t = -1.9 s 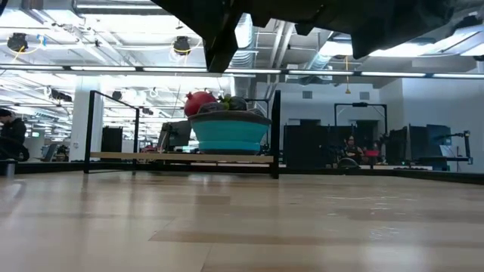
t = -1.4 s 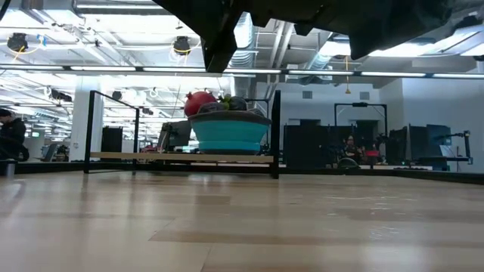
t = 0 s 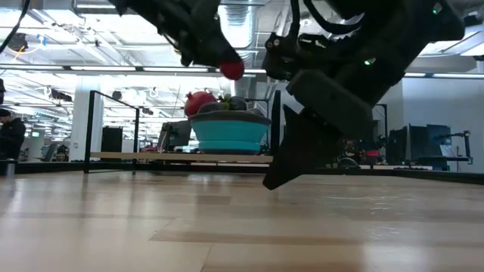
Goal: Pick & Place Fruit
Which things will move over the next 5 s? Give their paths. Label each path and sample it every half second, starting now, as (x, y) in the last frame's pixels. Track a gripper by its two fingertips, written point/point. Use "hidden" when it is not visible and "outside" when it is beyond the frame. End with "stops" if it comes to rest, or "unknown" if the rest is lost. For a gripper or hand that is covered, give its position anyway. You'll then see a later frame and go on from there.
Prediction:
red pomegranate: (231, 67) (229, 89) (230, 100) stops
robot's left gripper: (234, 67)/(239, 60) (232, 91)/(237, 88) (230, 98)/(236, 97) (230, 98)/(237, 96) (229, 84)/(236, 80) (221, 49)/(223, 38) (214, 60)/(213, 46) (213, 62)/(212, 48) (213, 61)/(212, 47) (214, 59)/(212, 44) (210, 60)/(203, 47)
robot's right gripper: (267, 188)/(274, 181) (236, 167)/(246, 164) (231, 163)/(241, 161) (230, 163)/(240, 161) (230, 160)/(239, 159) (314, 117)/(318, 118) outside outside outside outside (345, 118)/(359, 144)

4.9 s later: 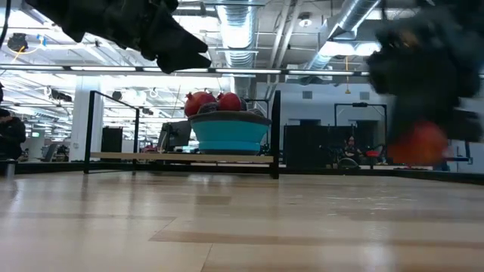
red pomegranate: (418, 143) (293, 74) (188, 19) (172, 22) (171, 25) (169, 28) (174, 32) (210, 42) (225, 27) (225, 20) (225, 18)
robot's left gripper: (211, 64)/(207, 50) (202, 12)/(177, 6) (195, 13)/outside (207, 26)/(156, 6) (195, 18)/(164, 6) (194, 23)/(161, 10) (196, 30)/(165, 15) (229, 45)/(222, 23) (237, 33)/(234, 8) (238, 27)/(234, 0) (238, 26)/outside
robot's right gripper: (392, 150)/(408, 169) (243, 5)/(236, 50) outside/(159, 27) outside/(147, 35) outside/(148, 39) (173, 13)/(160, 75) (225, 115)/(224, 163) (258, 68)/(275, 74) (239, 52)/(262, 42) (218, 31)/(239, 17) (216, 30)/(231, 21)

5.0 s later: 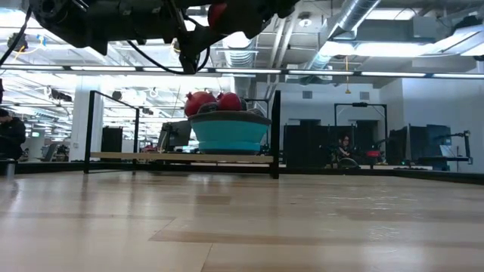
red pomegranate: (225, 18) (224, 21) (265, 41) (259, 71) (259, 100) (260, 107) stops
robot's left gripper: (238, 26)/outside (237, 23)/outside (215, 45)/(207, 21) (185, 90)/(179, 70) (185, 82)/(176, 58) (186, 78)/(178, 54) (187, 77)/(178, 52) (188, 75)/(180, 49) (192, 65)/(182, 40) (193, 61)/(184, 35) (194, 57)/(185, 30)
robot's right gripper: (216, 30)/(231, 21) (212, 30)/(225, 29) (258, 41)/(266, 52) (249, 71)/(256, 75) (262, 110)/(268, 109) (258, 111)/(266, 110) (248, 107)/(257, 107) (249, 58)/(257, 59) outside/(307, 6) outside outside

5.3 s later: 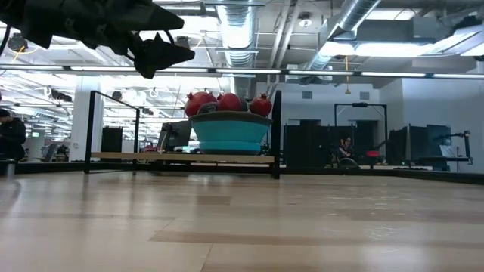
black knife: hidden hidden (408, 171) (241, 64) (185, 24) (183, 20) (189, 23) (188, 16) (187, 18) (187, 21) (174, 30)
robot's left gripper: (194, 55)/(184, 26) (191, 49)/(176, 17) (180, 41)/(163, 11) (109, 1)/outside (120, 20)/outside (166, 22)/outside (183, 28)/outside (196, 16)/outside (195, 3)/outside outside (191, 6)/outside
robot's right gripper: outside outside outside (222, 64)/(228, 79) outside (176, 13)/(182, 22) (184, 19)/(190, 26) (182, 8)/(188, 15) (181, 16)/(188, 23) (180, 15)/(187, 22) (177, 28)/(192, 42)

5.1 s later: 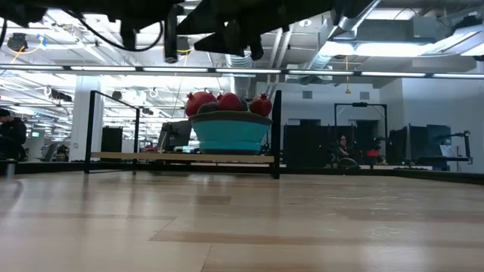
red pomegranate: (229, 104) (229, 104) (222, 103) (217, 103) stops
red pomegranate: (260, 107) (260, 107) (255, 106) (241, 103) stops
black knife: (171, 32) (148, 71) (136, 118) (142, 124) (142, 129) (142, 137) (142, 144) (142, 144) (142, 144) (142, 151) (142, 152)
wooden rack with black frame: (182, 144) (182, 144) (178, 144) (173, 144) stops
robot's left gripper: (186, 7)/outside (151, 56)/(154, 52) (139, 125)/(145, 124) (144, 131)/(150, 129) (143, 133)/(150, 132) (146, 145)/(152, 145) (145, 146)/(151, 146) (144, 145)/(150, 146) (143, 145)/(149, 145) (137, 145)/(149, 145) (152, 118)/(161, 114)
robot's right gripper: (177, 30)/(194, 45) (173, 21)/(191, 46) (172, 16)/(190, 42) (171, 14)/(190, 40) (171, 12)/(189, 39) (171, 10)/(189, 38) (171, 10)/(189, 38) (170, 8)/(189, 37) (170, 8)/(189, 36) (169, 1)/(187, 31) (196, 1)/(210, 30)

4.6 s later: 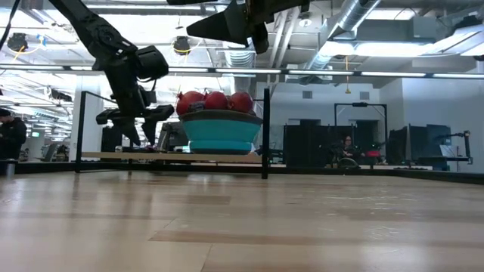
robot's left gripper: (138, 145)/(151, 145) (153, 100)/(161, 95) (120, 4)/outside (134, 30)/(133, 30) (123, 24)/(123, 24) (129, 45)/(129, 45) (132, 59)/(132, 59) (135, 73)/(135, 73) stops
robot's right gripper: (169, 1)/(187, 31) outside/(224, 26) (240, 9)/(246, 37) (260, 10)/(265, 31) (292, 5)/(294, 21) (326, 11)/(326, 25) (361, 15)/(356, 29) (364, 11)/(360, 22) (370, 27)/(366, 37) (382, 56)/(375, 63) (389, 59)/(381, 67)

